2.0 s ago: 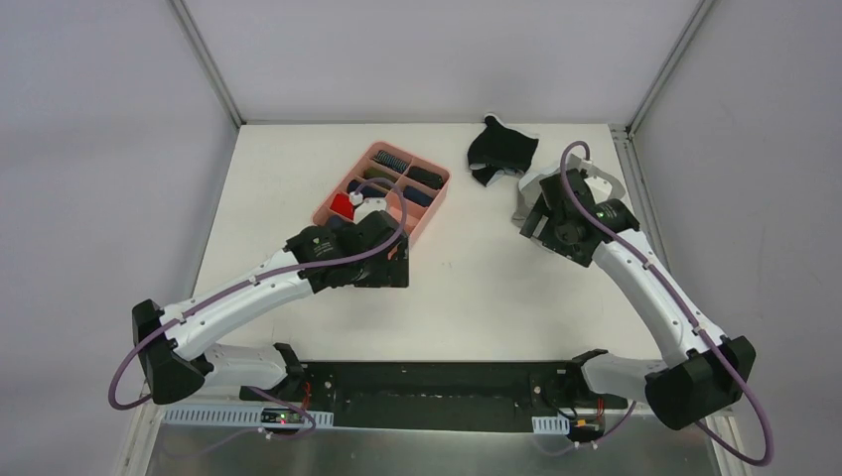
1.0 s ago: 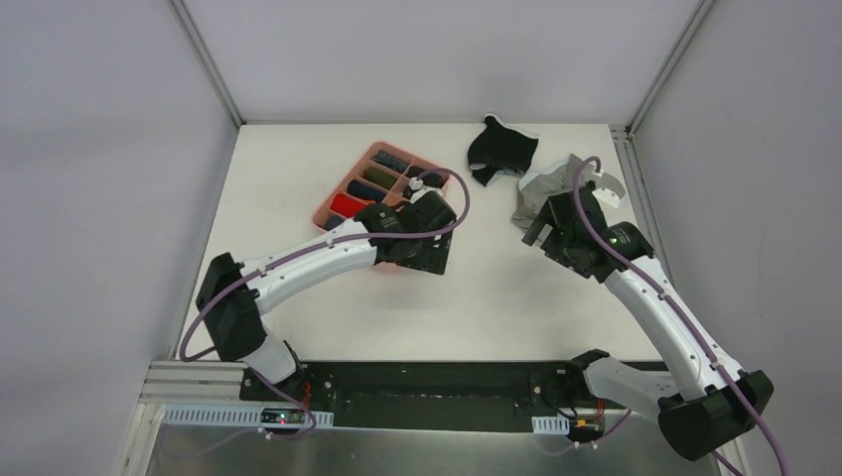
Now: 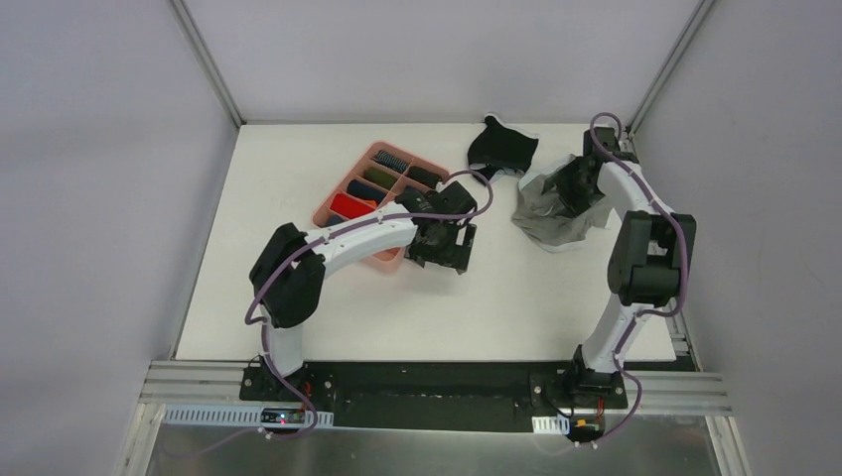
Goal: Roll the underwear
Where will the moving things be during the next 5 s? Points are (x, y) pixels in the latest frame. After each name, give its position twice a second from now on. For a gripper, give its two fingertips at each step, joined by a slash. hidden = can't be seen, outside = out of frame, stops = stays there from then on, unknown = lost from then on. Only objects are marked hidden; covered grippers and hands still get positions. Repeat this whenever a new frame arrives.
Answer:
grey underwear with white trim: (560, 205) (548, 216) (511, 253) (507, 254) (504, 255) (498, 249) (473, 210) (443, 191) (434, 233) (428, 264) (428, 263)
pink divided organizer tray: (382, 202) (372, 196) (342, 173) (339, 171) stops
robot's left gripper: (424, 262)/(460, 270) (417, 239)/(450, 240) (379, 209)/(411, 203) (413, 265)/(442, 261) (426, 286)/(452, 280) (447, 277)/(449, 277) (415, 184)/(416, 184) (366, 260)/(396, 251) (350, 295)/(366, 286) (352, 308)/(369, 296) (370, 303)/(372, 301)
robot's right gripper: (544, 194)/(558, 213) (532, 217)/(532, 217) (471, 253)/(484, 261) (509, 207)/(522, 215) (493, 191)/(510, 198) (500, 204)/(501, 204) (514, 128)/(514, 128) (501, 254)/(524, 267) (515, 279)/(531, 293) (491, 284)/(506, 296) (494, 288)/(505, 298)

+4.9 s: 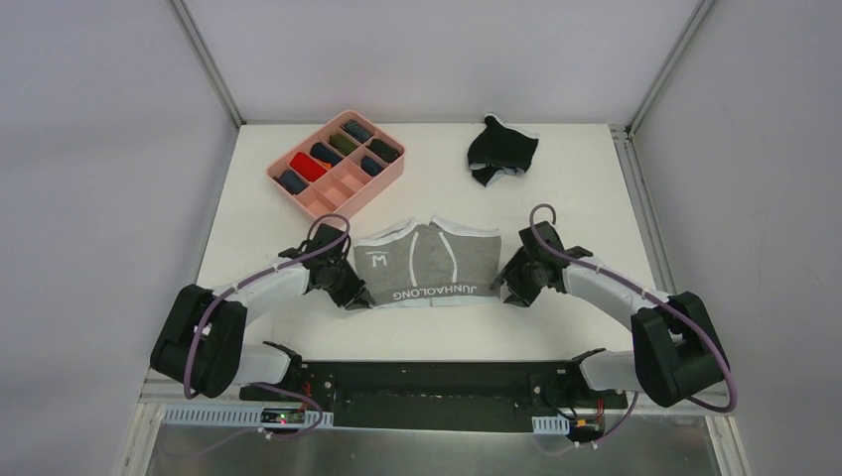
grey underwear with white trim: (428, 264) (433, 256) (470, 176) (442, 275) (441, 283) (443, 281) (448, 282) stops
robot's left gripper: (369, 303)/(373, 300) (373, 291)/(374, 290) (396, 154)/(397, 153) (358, 309)/(384, 294) (376, 276)/(389, 270) (385, 283)/(396, 280) (411, 311)/(426, 309) (396, 268)/(416, 260) (363, 300)/(380, 293) stops
robot's right gripper: (493, 287)/(506, 299) (508, 283)/(508, 283) (539, 176)/(539, 176) (499, 310)/(515, 324) (513, 272)/(515, 274) (503, 308)/(503, 308) (518, 266)/(518, 266) (487, 247)/(497, 252) (435, 334)/(449, 327) (423, 343)/(435, 335) (423, 344)/(432, 338)

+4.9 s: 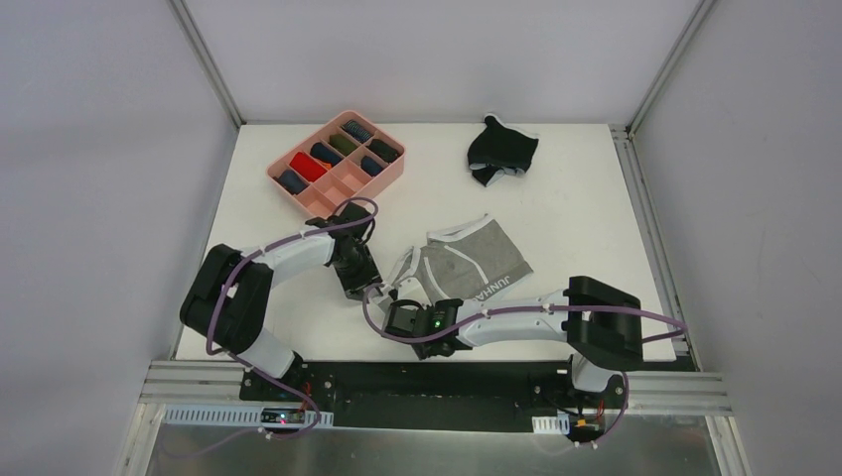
grey underwear with white trim: (454, 279) (454, 279) (454, 279) (454, 279) (454, 279) (454, 279) (454, 279) (434, 289) (434, 284) (439, 276) (444, 275)
robot's left gripper: (369, 299)/(381, 293) (370, 304)/(384, 297) (361, 298)/(380, 287) (366, 304)/(381, 295) (375, 300)/(380, 297) (377, 298)/(378, 298) (374, 297)/(375, 296) (353, 294)/(354, 293) (380, 245)/(381, 244) (435, 219)/(437, 219) (460, 223)/(461, 223)
robot's right gripper: (423, 344)/(433, 338) (423, 344)/(432, 338) (423, 342)/(433, 336) (423, 342)/(433, 337) (423, 342)/(433, 336) (420, 345)/(430, 339) (428, 340)/(428, 340) (399, 346)/(399, 346) (425, 309)/(425, 309) (461, 285)/(461, 285) (479, 290)/(479, 290)

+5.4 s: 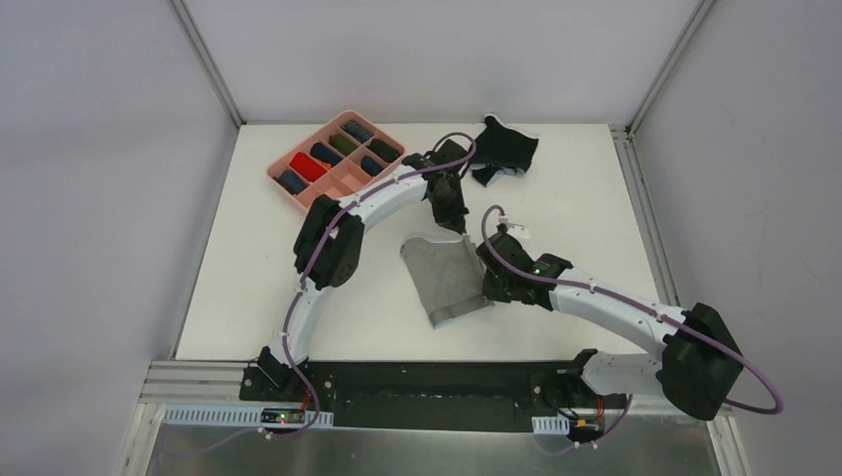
grey underwear with white trim: (447, 277) (448, 278) (449, 279) (449, 279) (449, 279) (449, 279) (449, 280) (447, 283) (445, 283) (435, 291) (425, 296)
robot's left gripper: (464, 230)/(465, 230) (443, 232)/(472, 224) (423, 253)/(424, 253) (416, 263)/(416, 263) (432, 276)/(433, 276) (429, 302)/(430, 302) (441, 322)/(442, 322) (441, 312)/(443, 312) (425, 295)/(426, 295) (411, 294)/(415, 294) (439, 241)/(457, 239)
robot's right gripper: (487, 291)/(487, 291) (488, 283)/(507, 289) (486, 291)/(486, 291) (489, 296)/(489, 296) (489, 286)/(490, 286) (490, 296)/(490, 296) (489, 297)/(489, 297) (491, 287)/(499, 291) (494, 289)/(504, 295) stops

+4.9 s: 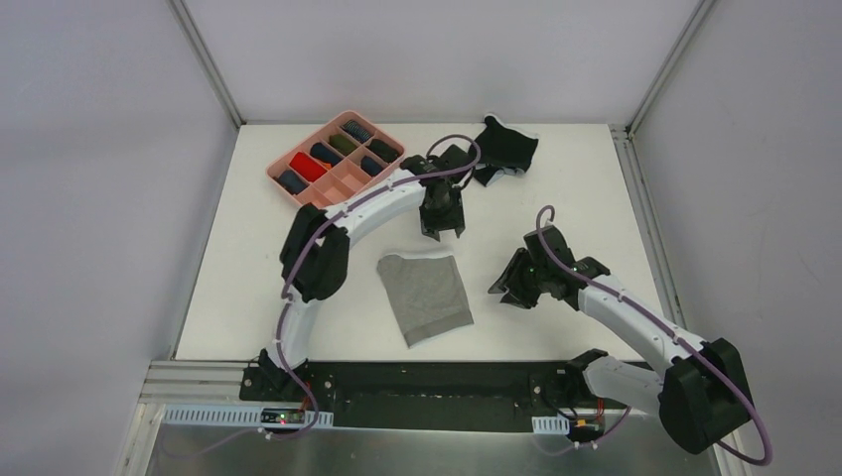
robot's left gripper: (440, 238)/(457, 235) (441, 244)/(459, 245) (445, 252)/(458, 253) (445, 253)/(453, 254) stops
robot's right gripper: (491, 290)/(502, 298) (492, 291)/(504, 299) (492, 291)/(503, 300) (492, 291)/(503, 300) (479, 291)/(498, 303) (465, 301)/(478, 309) (466, 305)/(468, 307) (464, 306)/(472, 311) (456, 304)/(468, 313) (459, 309)/(467, 315) (468, 313)/(468, 313)

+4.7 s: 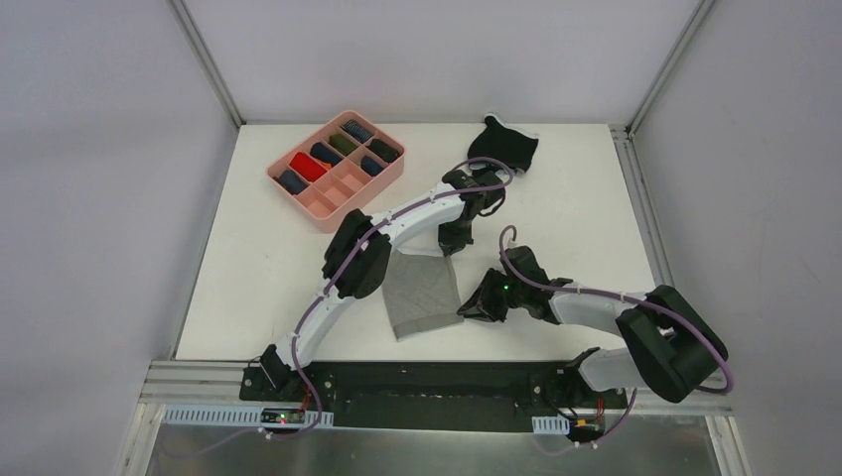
robot's left gripper: (445, 252)/(446, 252) (449, 251)/(450, 251) (453, 237)/(454, 237) (425, 253)/(426, 253) (413, 259)/(414, 259) (422, 251)/(423, 251) (411, 263)/(415, 262) (401, 243)/(424, 239) (414, 297)/(434, 292) (422, 306)/(432, 303) (424, 305)/(425, 304)
robot's right gripper: (459, 311)/(461, 314) (478, 308)/(478, 308) (485, 300)/(485, 300) (466, 311)/(466, 311) (446, 321)/(446, 321) (436, 318)/(436, 318) (419, 326)/(430, 323) (447, 304)/(450, 304) (477, 305)/(478, 305) stops

